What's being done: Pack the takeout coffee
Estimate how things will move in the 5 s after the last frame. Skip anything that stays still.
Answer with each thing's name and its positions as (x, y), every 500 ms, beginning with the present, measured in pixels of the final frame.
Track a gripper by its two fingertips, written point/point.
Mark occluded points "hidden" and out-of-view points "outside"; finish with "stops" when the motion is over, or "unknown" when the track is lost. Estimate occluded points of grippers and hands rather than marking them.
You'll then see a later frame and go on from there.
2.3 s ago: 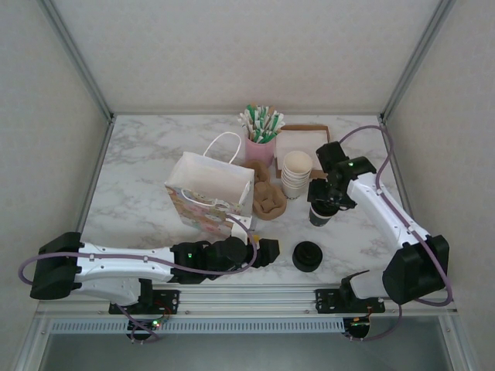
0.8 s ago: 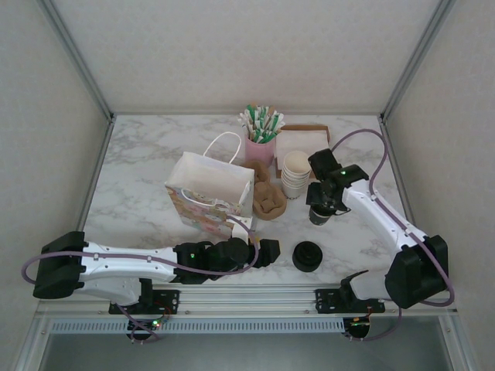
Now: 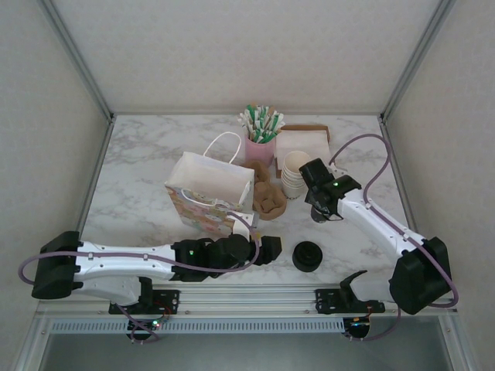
black lidded coffee cup: (322, 209) (324, 209) (325, 209) (326, 209) (327, 207) (327, 207) (327, 207) (327, 207) (327, 207) (328, 206) (334, 203)
left gripper: (254, 231)/(273, 237) (254, 232)/(272, 238) (254, 232)/(272, 239) (246, 229)/(266, 237) (234, 223)/(255, 233) (213, 217)/(237, 227) (210, 218)/(234, 227) (209, 217)/(234, 226) (208, 216)/(233, 225) (206, 214)/(231, 223) (197, 209)/(223, 216)
right gripper: (311, 206)/(331, 215) (311, 206)/(334, 215) (312, 204)/(338, 214) (313, 198)/(339, 205) (314, 190)/(339, 192) (321, 199)/(342, 215) (315, 197)/(340, 213) (314, 197)/(339, 212) (314, 198)/(338, 211) (316, 198)/(338, 211) (322, 195)/(344, 208)

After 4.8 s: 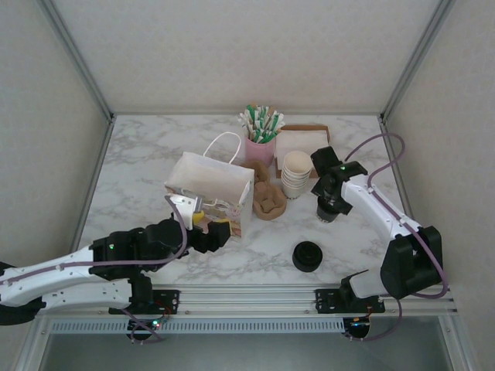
black lidded coffee cup: (329, 206) (342, 196) (347, 201) (349, 204) (350, 203) hidden hidden hidden hidden hidden (350, 203)
patterned paper bag: (210, 195) (210, 195) (210, 195) (210, 195) (210, 195) (210, 195) (210, 195) (209, 195) (204, 201) (203, 203) (200, 204)
left gripper: (203, 213)/(229, 220) (184, 202)/(211, 207) (173, 197)/(200, 201) (163, 189)/(191, 191) (156, 179)/(181, 183) (156, 176)/(176, 180) (155, 173)/(171, 176) (159, 172)/(171, 175) (169, 172)/(179, 171) (173, 168)/(185, 167) (173, 164)/(186, 164)
right gripper: (318, 199)/(340, 211) (330, 188)/(353, 202) (334, 192)/(358, 206) (333, 190)/(362, 205) (333, 179)/(361, 193) (302, 178)/(327, 186) (270, 176)/(293, 178) (248, 177)/(271, 176) (236, 192)/(256, 190) (234, 194)/(252, 192) (234, 196)/(252, 193)

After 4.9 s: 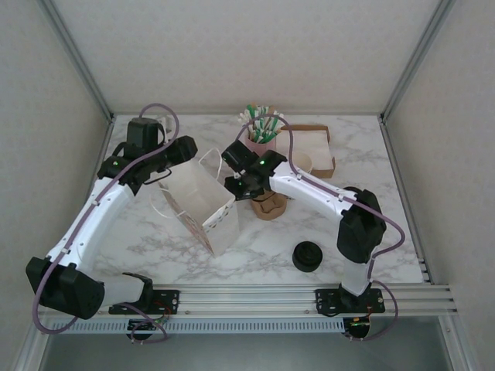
brown pulp cup carrier: (261, 190) (261, 190) (261, 190) (261, 190) (261, 190) (261, 190) (261, 190) (261, 185) (262, 177) (270, 164) (272, 147)
left gripper: (175, 165)/(188, 165) (166, 161)/(179, 160) (148, 170)/(161, 170) (139, 183)/(151, 185) (136, 189)/(148, 191) (135, 190)/(147, 192) (135, 190)/(147, 192) (131, 188)/(143, 191) (125, 179)/(136, 182) (117, 167)/(128, 170) (119, 164)/(127, 166)
right gripper: (232, 197)/(251, 194) (241, 192)/(259, 189) (250, 190)/(267, 186) (253, 189)/(270, 185) (254, 191)/(270, 186) (255, 192)/(268, 188) (258, 191)/(265, 188) (259, 187)/(265, 185) (260, 180)/(266, 178) (267, 168)/(272, 166) (269, 154)/(275, 151)

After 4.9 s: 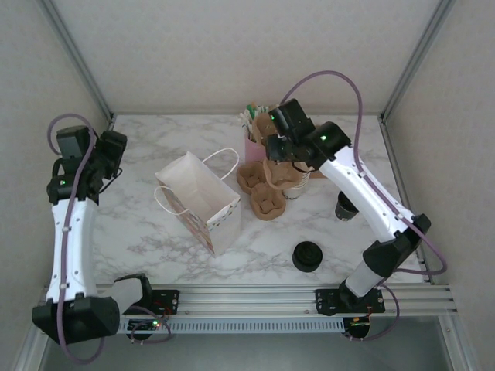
patterned paper bag: (200, 202) (200, 202) (200, 202) (203, 206) (209, 210) stops
brown pulp cup carrier: (277, 151) (260, 136) (229, 140) (204, 160) (203, 173) (211, 181) (214, 185) (214, 185) (213, 185) (210, 182) (204, 174)
left gripper: (112, 158)/(121, 161) (139, 181)/(146, 181) (156, 199)/(162, 196) (165, 209)/(169, 202) (164, 205)/(169, 199) (152, 186)/(161, 188) (149, 171)/(160, 180) (156, 170)/(165, 184) (163, 177)/(169, 192) (163, 181)/(168, 196) (162, 185)/(166, 197)
right gripper: (273, 157)/(279, 155) (258, 144)/(264, 142) (228, 149)/(234, 146) (203, 167)/(209, 164) (201, 180)/(207, 177) (209, 187)/(216, 184) (213, 191)/(219, 188) (213, 192)/(219, 189) (212, 191)/(218, 188) (209, 189)/(215, 186) (203, 182)/(209, 179)

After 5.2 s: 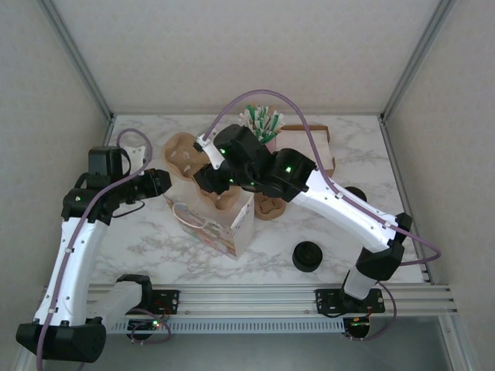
brown pulp cup carrier: (202, 171) (204, 179) (207, 184) (208, 185) (208, 185) (208, 185) (209, 189) (212, 196) (213, 199) (214, 201) (215, 204)
right gripper: (201, 179)/(207, 176) (203, 187)/(209, 184) (205, 191)/(212, 188) (207, 192)/(213, 189) (207, 192)/(213, 189) (207, 192)/(213, 189) (210, 196)/(216, 193) (212, 202)/(218, 199) (212, 204)/(218, 201) (213, 206)/(219, 203) (213, 209)/(219, 206)

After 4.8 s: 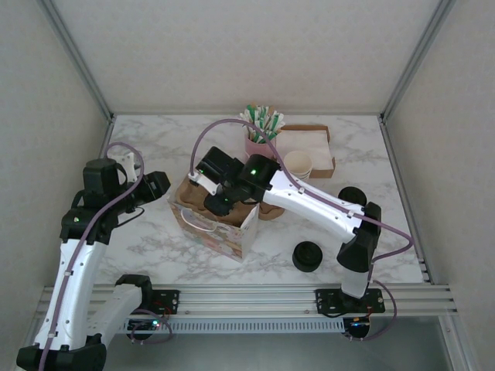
brown pulp cup carrier: (214, 202) (217, 206) (217, 207) (216, 210) (217, 213) (217, 217) stops
left gripper: (157, 184)/(164, 194) (155, 182)/(162, 192) (155, 182)/(162, 192) (155, 182)/(162, 192) (155, 182)/(162, 192) (155, 182)/(163, 192) (155, 182)/(163, 192) (158, 181)/(166, 191) (161, 179)/(169, 190) (165, 179)/(174, 189) (174, 178)/(183, 189)
right gripper: (213, 208)/(219, 205) (213, 211)/(219, 208) (213, 212)/(220, 209) (214, 215)/(220, 212) (216, 217)/(222, 214) (217, 220)/(223, 217) (215, 220)/(224, 217) (213, 217)/(224, 215) (210, 213)/(222, 211) (208, 202)/(222, 200) (235, 175)/(251, 176)

